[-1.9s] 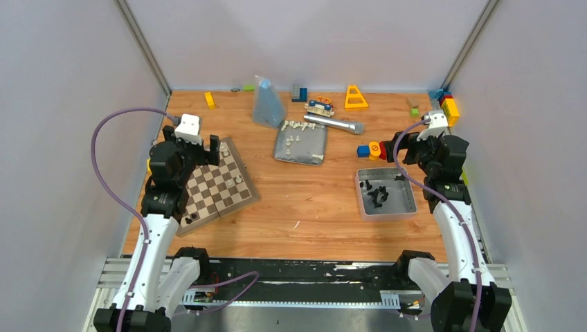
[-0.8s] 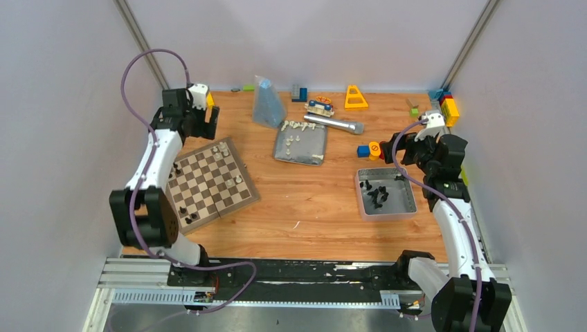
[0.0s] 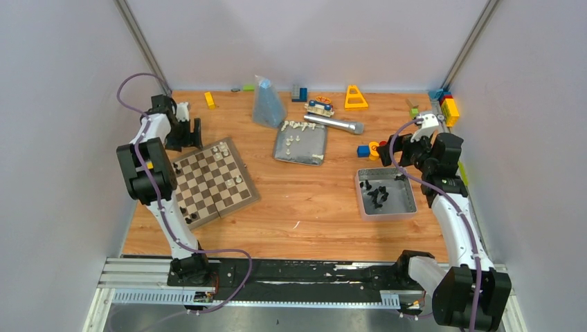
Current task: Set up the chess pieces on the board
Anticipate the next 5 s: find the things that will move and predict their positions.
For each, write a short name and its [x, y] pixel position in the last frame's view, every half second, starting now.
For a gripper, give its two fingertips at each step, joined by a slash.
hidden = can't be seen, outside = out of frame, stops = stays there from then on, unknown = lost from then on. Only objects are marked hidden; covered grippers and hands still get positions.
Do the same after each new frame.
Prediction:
wooden chessboard: [207, 184] [207, 184] [211, 186] [216, 188] [224, 190] stops
robot's left gripper: [181, 150]/[201, 148] [180, 156]/[199, 153] [186, 161]/[203, 158] [191, 162]/[207, 160] [217, 155]/[230, 158] [230, 153]/[242, 157] [213, 156]/[228, 161] [167, 156]/[191, 156] [153, 199]/[174, 195] [156, 214]/[172, 212] [160, 213]/[175, 212]
robot's right gripper: [377, 147]/[402, 142] [376, 149]/[401, 143] [349, 163]/[368, 149] [319, 181]/[333, 162] [326, 176]/[342, 155] [330, 179]/[347, 157] [326, 174]/[342, 153] [288, 159]/[300, 139] [274, 174]/[281, 159] [276, 181]/[282, 169] [277, 197]/[282, 186]

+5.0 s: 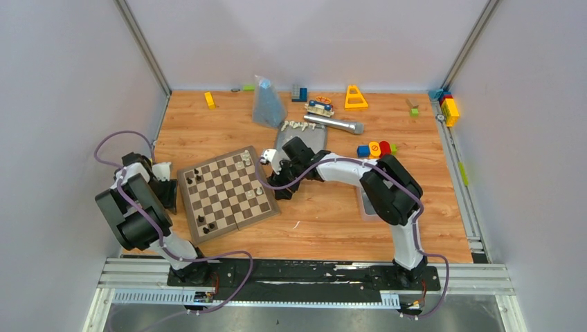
wooden chessboard: [227, 193] [228, 193] [232, 191] [236, 189] [241, 190] [246, 191] [249, 193] [253, 195] [264, 201] [268, 206] [269, 206]
grey tray of white chess pieces: [301, 143] [301, 143] [301, 143] [301, 143] [309, 145] [317, 149] stops
robot's left gripper: [161, 213]/[176, 212] [169, 205]/[184, 206] [175, 202]/[189, 203] [177, 200]/[191, 202] [185, 185]/[198, 189] [198, 167]/[211, 173] [211, 158]/[222, 164] [219, 153]/[230, 159] [244, 151]/[252, 159] [253, 148]/[266, 159] [200, 146]/[219, 160]
robot's right gripper: [278, 197]/[282, 186] [281, 199]/[286, 188] [288, 199]/[293, 187] [290, 205]/[294, 195] [285, 216]/[288, 207] [277, 235]/[279, 224] [277, 220]/[280, 207] [307, 187]/[313, 177] [324, 180]/[332, 171] stops

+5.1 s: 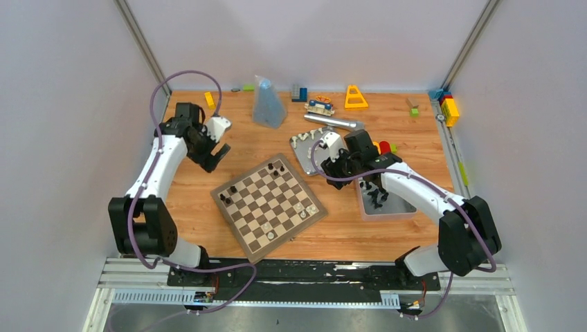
robot's left gripper: [196, 153]/[215, 168] [194, 190]/[207, 208] [197, 185]/[210, 201] [202, 177]/[217, 187] [213, 160]/[228, 170] [187, 169]/[206, 176] [192, 176]/[210, 185] [202, 174]/[219, 182] [208, 170]/[225, 178] stops
robot's right gripper: [328, 182]/[336, 173] [328, 184]/[336, 175] [328, 186]/[336, 177] [330, 185]/[338, 176] [339, 178]/[348, 170] [333, 190]/[340, 183] [321, 205]/[326, 198] [312, 218]/[317, 210] [326, 164]/[334, 158] [322, 165]/[331, 157] [315, 179]/[321, 172]

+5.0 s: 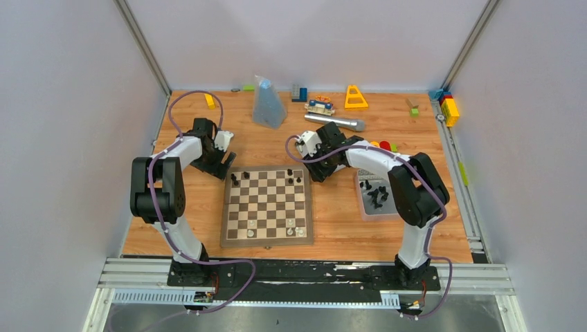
wooden chessboard: [268, 206] [268, 206] [268, 206] [268, 206] [268, 206] [268, 206] [272, 206] [283, 208] [285, 208] [297, 206] [300, 206]
grey tray of white chess pieces: [330, 149] [333, 147] [339, 142] [342, 138] stops
multicoloured toy block row: [378, 149] [382, 149] [389, 147] [393, 147] stops
robot's left gripper: [205, 171]/[224, 179] [205, 171]/[224, 180] [205, 172]/[224, 181] [205, 173]/[223, 181] [187, 182]/[207, 188] [198, 184]/[215, 194] [213, 183]/[228, 195] [228, 182]/[242, 194] [230, 181]/[244, 194] [237, 182]/[250, 195] [238, 180]/[252, 193]
robot's right gripper: [315, 179]/[321, 172] [321, 176]/[321, 175] [328, 168]/[328, 167] [330, 162]/[331, 160] [325, 164]/[333, 155] [323, 192]/[330, 185] [320, 195]/[326, 189] [325, 192]/[330, 188] [329, 189]/[332, 187] [332, 177]/[335, 176] [333, 177]/[337, 175]

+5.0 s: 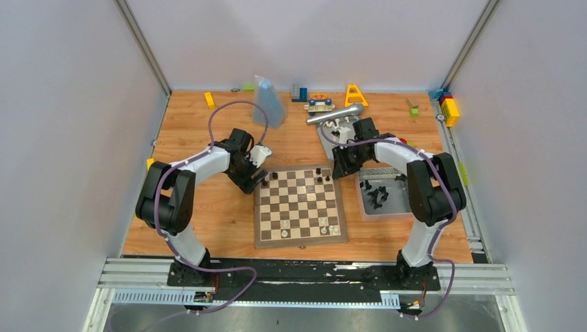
black chess piece: [384, 197] [384, 197] [384, 197] [384, 197] [384, 197] [384, 197] [357, 188] [329, 178] [308, 171] stops
robot's left gripper: [239, 179]/[252, 192] [243, 171]/[257, 184] [226, 157]/[244, 171] [223, 158]/[241, 172] [223, 158]/[241, 172] [223, 160]/[241, 173] [221, 160]/[240, 174] [218, 148]/[239, 162] [213, 153]/[235, 165] [210, 156]/[233, 167] [207, 155]/[229, 166]
robot's right gripper: [333, 178]/[337, 176] [340, 174]/[349, 169] [370, 170]/[381, 165] [385, 193]/[393, 190] [382, 197]/[389, 194] [386, 196]/[390, 195] [377, 164]/[380, 162] [326, 163]/[328, 161] [307, 170]/[309, 168] [301, 170]/[302, 168] [305, 172]/[307, 169]

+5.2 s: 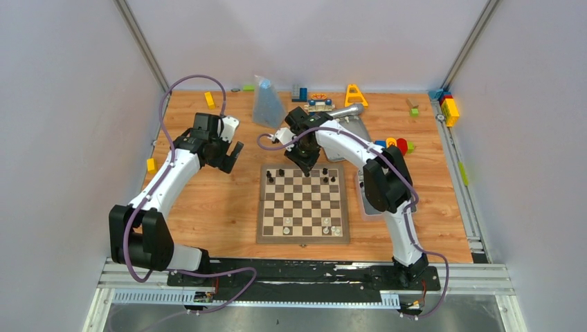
robot's right gripper: [307, 173]/[308, 170] [305, 170]/[307, 168] [301, 169]/[303, 166] [297, 172]/[298, 169] [297, 171]/[299, 168] [297, 172]/[300, 168] [295, 175]/[303, 163] [342, 164]/[355, 155] [368, 191]/[377, 187] [372, 191]/[378, 188] [375, 193]/[378, 192]

